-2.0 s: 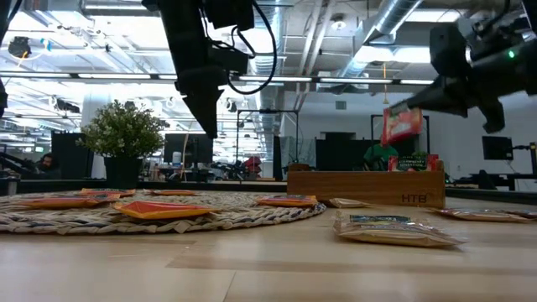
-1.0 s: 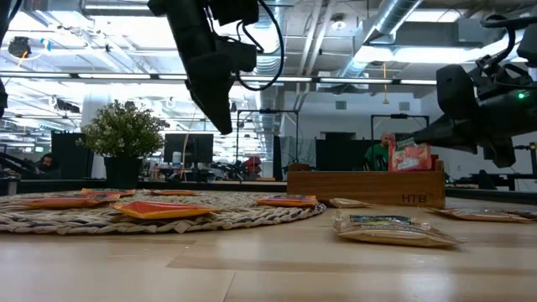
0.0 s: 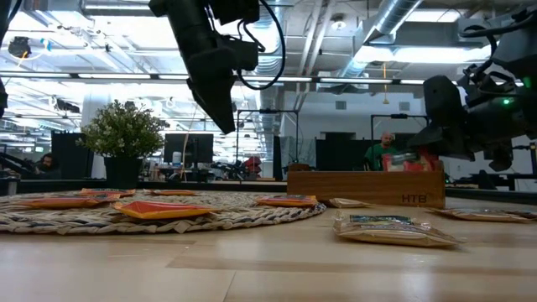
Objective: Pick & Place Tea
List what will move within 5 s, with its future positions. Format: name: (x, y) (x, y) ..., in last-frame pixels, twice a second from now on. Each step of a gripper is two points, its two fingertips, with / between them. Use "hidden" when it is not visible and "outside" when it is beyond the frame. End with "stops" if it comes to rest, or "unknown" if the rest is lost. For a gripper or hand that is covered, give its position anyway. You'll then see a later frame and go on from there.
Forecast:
robot's left gripper: (229, 132)/(232, 131) (229, 132)/(231, 131) (230, 132)/(234, 129) (234, 129)/(238, 125) (237, 128)/(242, 123) (237, 128)/(242, 123) (237, 128)/(242, 123) (237, 128)/(242, 123) (240, 127)/(244, 121) (235, 129)/(239, 124) (232, 128)/(238, 120)
robot's right gripper: (408, 147)/(414, 151) (405, 136)/(411, 141) (392, 106)/(397, 110) (398, 142)/(403, 145) (410, 148)/(415, 152) (410, 150)/(412, 151) (412, 153)/(412, 153) (416, 158)/(416, 158) (417, 148)/(419, 149) (419, 124)/(419, 124) (477, 87)/(477, 87)

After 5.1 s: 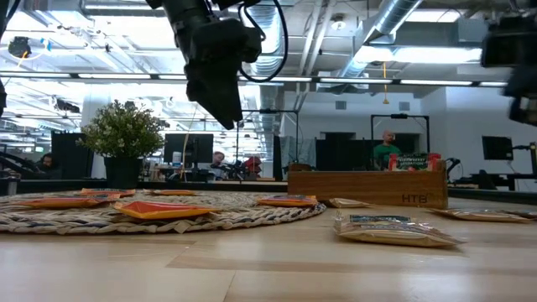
robot's left gripper: (232, 128)/(239, 120) (240, 124)/(251, 114) stops
robot's right gripper: (509, 93)/(509, 93) outside outside outside outside outside outside outside outside outside outside

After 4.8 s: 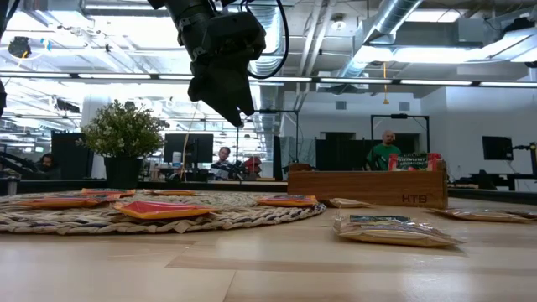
tan tea packet: hidden (501, 101) (391, 102) (369, 126) (366, 149) (365, 164) (363, 172) (365, 173) stops
robot's left gripper: (240, 124)/(250, 114) (240, 124)/(250, 114) (237, 131)/(245, 124) (231, 144)/(237, 136) (210, 165)/(215, 158) (214, 149)/(219, 140) (214, 149)/(218, 141) stops
robot's right gripper: outside (491, 95)/(491, 95) (395, 98)/(395, 98) (372, 119)/(372, 119) (360, 140)/(360, 140) (361, 149)/(361, 149) (362, 157)/(362, 157) (364, 157)/(364, 157) (367, 158)/(369, 154) (366, 140)/(369, 133) (363, 128)/(366, 121)

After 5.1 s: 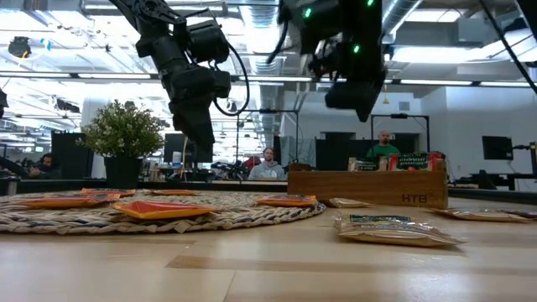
tan tea packet: (524, 215) (524, 215) (524, 215) (524, 215) (524, 215) (524, 215) (530, 215) (524, 174) (469, 117) (384, 101) (361, 123)
robot's left gripper: (209, 151)/(212, 143) (209, 150)/(213, 140) (215, 147)/(221, 134) (214, 146)/(221, 132) (214, 146)/(221, 132) (214, 146)/(221, 132) (214, 146)/(220, 132) (214, 146)/(220, 132) (214, 146)/(217, 135) (190, 171)/(192, 163) (200, 162)/(200, 151)
robot's right gripper: (365, 121)/(368, 115) (458, 67)/(454, 67) outside outside/(526, 173) outside/(518, 200) outside/(516, 215) outside/(535, 220) outside (450, 99)/(450, 99) (377, 94)/(377, 94) (355, 113)/(355, 113)

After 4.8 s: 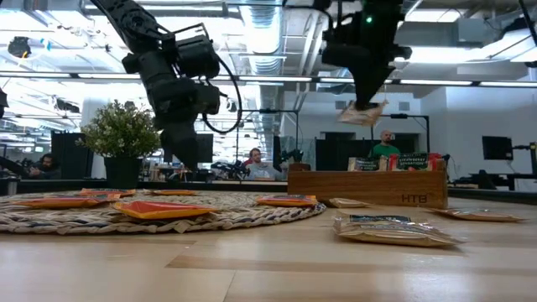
tan tea packet: (362, 113) (358, 138) (363, 151) (365, 159) (365, 159) (366, 161) (365, 172) (365, 176) stops
robot's left gripper: (197, 169)/(198, 159) (203, 150)/(202, 139) (203, 149)/(202, 137) (203, 149)/(202, 137) (203, 149)/(202, 138) (203, 149)/(202, 138) (202, 149)/(201, 138) (202, 149)/(202, 138) (201, 149)/(204, 136) stops
robot's right gripper: (362, 108)/(362, 108) (357, 130)/(357, 130) (362, 148)/(362, 148) (362, 146)/(362, 146) (362, 146)/(362, 146) (364, 149)/(365, 147) (363, 151)/(368, 142) (365, 129)/(368, 121) (462, 71)/(453, 72) (509, 113)/(500, 117) (485, 174)/(483, 176)

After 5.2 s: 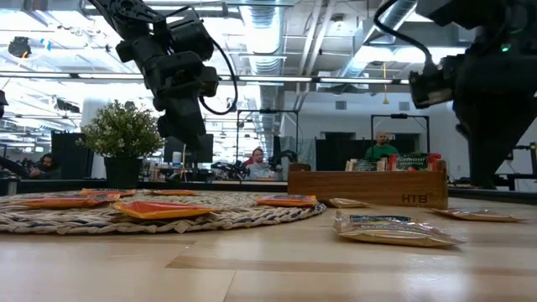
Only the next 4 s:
tan tea packet: (479, 216) (478, 215) (474, 211) (490, 212) (524, 215) (532, 209) (533, 200) (530, 168) (452, 121)
robot's right gripper: (476, 185)/(476, 186) (473, 200)/(475, 200) (478, 224)/(481, 222) (511, 228)/(512, 227) outside outside outside outside (469, 91)/(469, 91)

